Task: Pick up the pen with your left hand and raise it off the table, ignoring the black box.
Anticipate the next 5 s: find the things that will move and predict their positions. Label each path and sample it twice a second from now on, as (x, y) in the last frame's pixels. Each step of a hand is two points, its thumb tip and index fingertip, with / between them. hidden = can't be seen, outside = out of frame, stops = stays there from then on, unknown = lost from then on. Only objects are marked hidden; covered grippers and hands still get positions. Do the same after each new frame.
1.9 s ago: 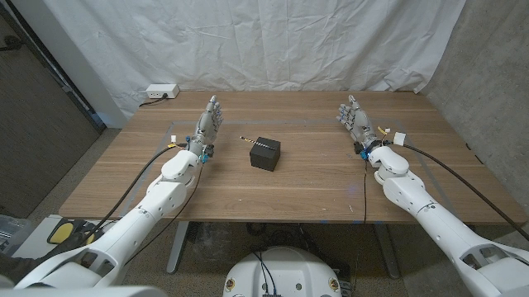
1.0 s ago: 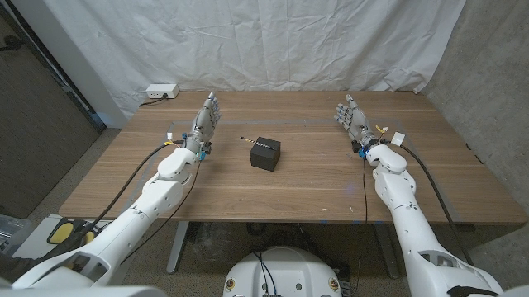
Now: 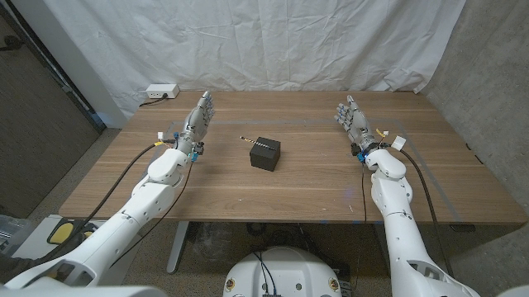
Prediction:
left robot hand: (207, 92)/(210, 96) (205, 90)/(208, 94) (206, 91)/(208, 93) (206, 94)/(206, 91) (211, 99)/(204, 90) (216, 104)/(204, 88) (218, 109)/(205, 88) (218, 112)/(207, 90) (217, 114)/(207, 92) (216, 117)/(207, 95) (214, 119)/(206, 96)

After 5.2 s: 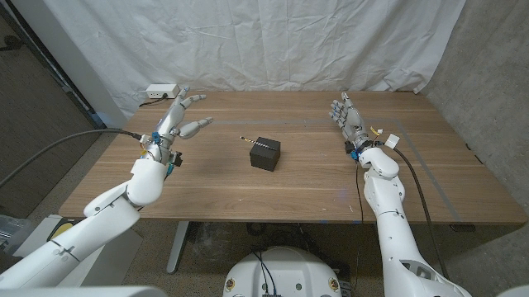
left robot hand: (212, 120)/(206, 97) (214, 120)/(208, 97) (217, 120)/(213, 96) (221, 122)/(219, 98) (223, 124)/(222, 101) (224, 127)/(226, 104) (225, 130)/(229, 108) (227, 130)/(231, 113) (229, 130)/(233, 116) (231, 133)/(235, 120) (235, 134)/(238, 122)

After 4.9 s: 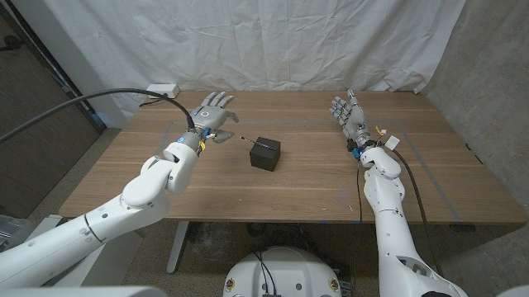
left robot hand: (235, 134)/(238, 122) (238, 134)/(240, 124) (239, 136)/(241, 126) (240, 139)/(241, 128) (241, 139)/(243, 128) (242, 139)/(244, 130) (242, 140)/(244, 130) (243, 142)/(246, 131) (243, 143)/(246, 132) (245, 144)/(248, 134) (247, 144)/(250, 134)

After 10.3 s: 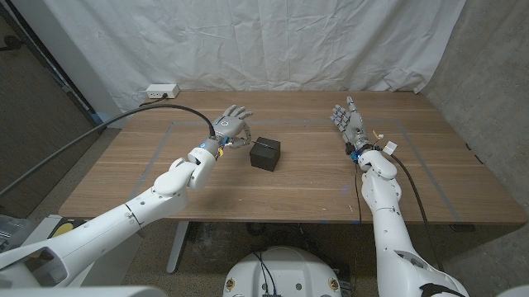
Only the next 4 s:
thin pen: (258, 143) (257, 142) (255, 139) (254, 137) (254, 134) (253, 132) (253, 127) (254, 121) (255, 118)
left robot hand: (249, 141)/(250, 139) (247, 140)/(248, 138) (247, 138)/(248, 135) (246, 135)/(248, 133) (245, 133)/(247, 131) (245, 130)/(246, 128) (245, 125)/(246, 122) (246, 119)/(246, 116) (246, 115)/(247, 113)

